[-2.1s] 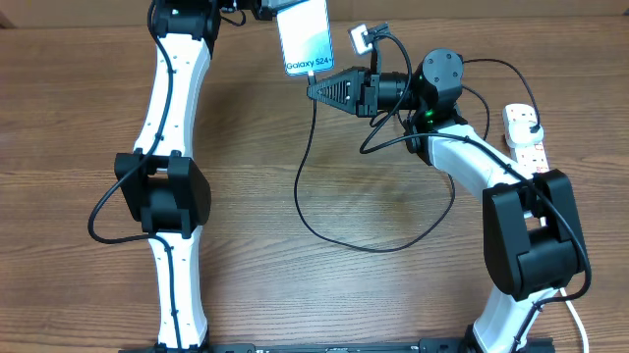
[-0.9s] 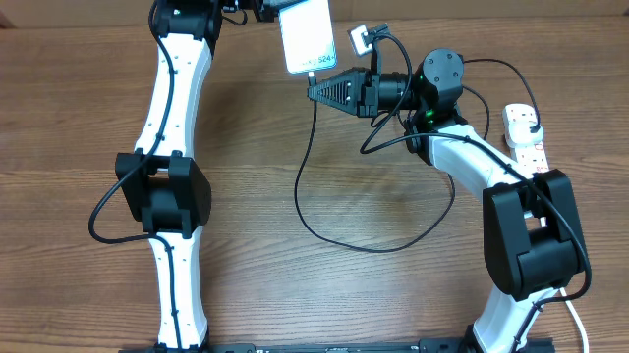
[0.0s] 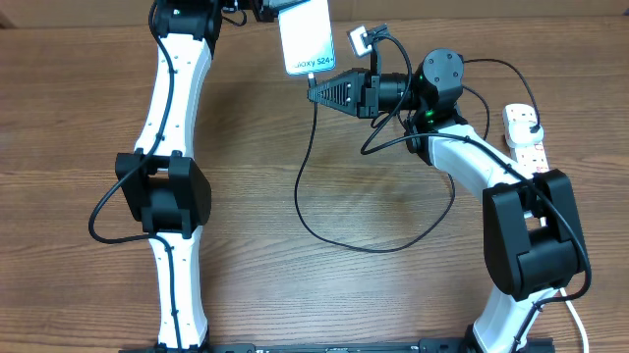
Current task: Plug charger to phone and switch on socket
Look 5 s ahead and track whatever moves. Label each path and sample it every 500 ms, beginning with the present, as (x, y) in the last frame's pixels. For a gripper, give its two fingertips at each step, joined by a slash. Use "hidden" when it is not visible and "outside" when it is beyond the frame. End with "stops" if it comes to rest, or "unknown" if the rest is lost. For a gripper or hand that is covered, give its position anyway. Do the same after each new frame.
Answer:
Galaxy smartphone: (306, 35) (306, 36) (305, 37) (305, 37) (305, 35) (308, 37) (300, 39) (277, 37) (278, 46) (300, 90) (301, 107)
black charging cable: (411, 150) (411, 150) (411, 150) (411, 150) (411, 150) (411, 150) (408, 150) (403, 149) (403, 151) (406, 165) (407, 169)
robot's left gripper: outside outside outside outside outside outside outside outside (289, 12)/(289, 12) (308, 71)/(309, 71) (312, 93)/(312, 92)
robot's right gripper: (311, 92)/(311, 92) (311, 92)/(311, 92) (311, 92)/(311, 92) (311, 91)/(311, 91) (310, 87)/(310, 87) (311, 84)/(311, 84) (313, 73)/(314, 71) (334, 69)/(338, 80) (333, 110)/(347, 124) (341, 109)/(356, 122) (372, 98)/(379, 114)

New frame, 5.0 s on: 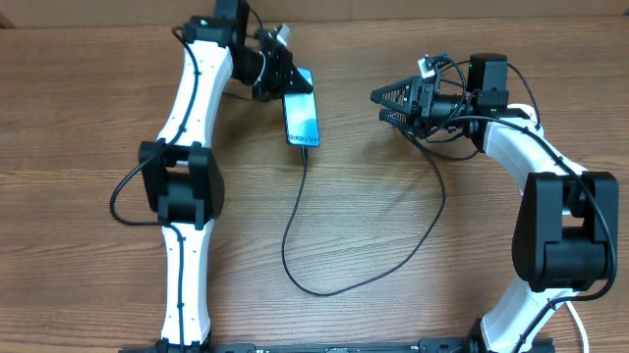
Galaxy smartphone: (301, 107) (320, 130) (332, 142) (334, 138) (333, 141) stops
robot's left gripper: (312, 93)/(312, 92) (338, 126)/(338, 126) (338, 123)/(338, 123) (334, 126)/(342, 121) (334, 126)/(342, 122) (319, 131)/(351, 113) (303, 141)/(340, 124) (271, 137)/(313, 130) (230, 65)/(293, 63) (231, 76)/(292, 75) (231, 76)/(291, 75)
robot's right gripper: (372, 98)/(379, 114) (372, 100)/(378, 114) (372, 100)/(378, 114) (372, 101)/(378, 115) (372, 101)/(378, 115) (372, 101)/(378, 115) (372, 101)/(378, 115) (372, 102)/(378, 116) (371, 102)/(379, 117) (371, 103)/(378, 117) (387, 110)/(414, 135)

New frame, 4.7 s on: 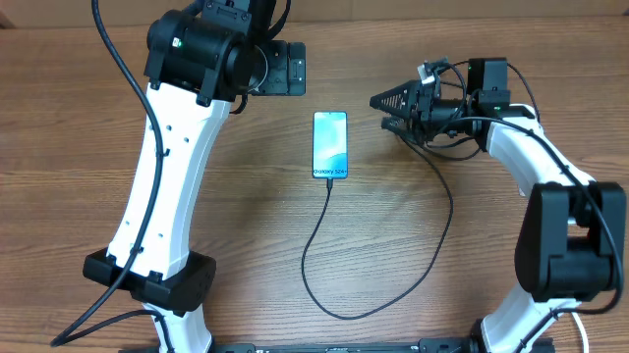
robot's right gripper: (373, 104)/(384, 123) (426, 92)/(465, 114) (577, 85)/(604, 115) (558, 110)/(587, 126) (545, 125)/(572, 144) (542, 126)/(568, 145) (529, 122)/(559, 140) (526, 127)/(555, 146) (520, 122)/(550, 139) (513, 123)/(541, 141) (514, 121)/(543, 139)

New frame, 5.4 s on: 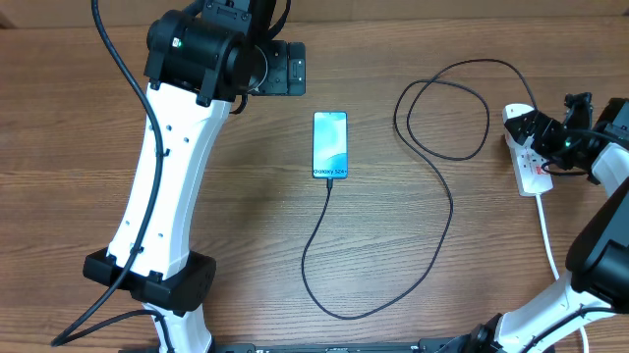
robot's left gripper: (231, 76)/(291, 75) (231, 76)/(291, 75) (231, 76)/(291, 75) (231, 76)/(291, 75) (231, 76)/(291, 75) (231, 76)/(291, 75) (231, 76)/(291, 75) (231, 76)/(291, 75) (227, 75)/(288, 75) (213, 59)/(276, 58) (188, 110)/(250, 105)
robot's right gripper: (508, 124)/(538, 141) (508, 128)/(539, 146) (506, 127)/(536, 143) (505, 126)/(534, 143) (511, 131)/(536, 154) (555, 104)/(590, 126) stops

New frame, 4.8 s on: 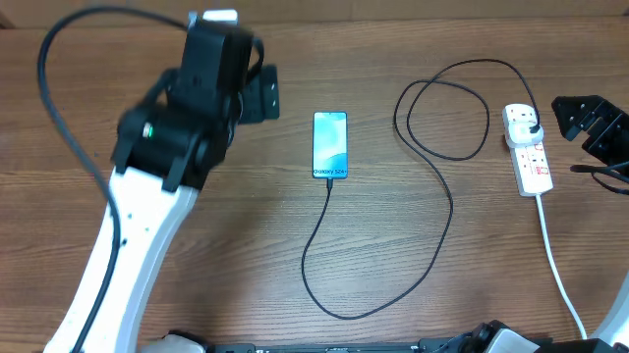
robot's left gripper: (196, 86)/(259, 82) (166, 132)/(225, 118) (129, 183)/(171, 157) (128, 206)/(163, 184) (134, 212)/(159, 191) (148, 222)/(179, 198) (159, 213)/(209, 203) stops

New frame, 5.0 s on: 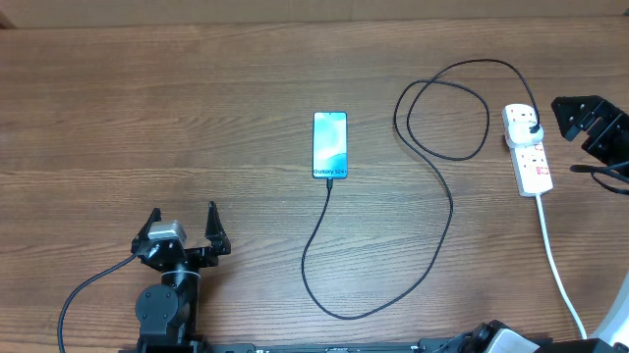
robot's right gripper: (556, 103)/(592, 125) (524, 93)/(577, 99) (456, 167)/(507, 157) (455, 195)/(507, 188) (457, 197)/(509, 195) stops

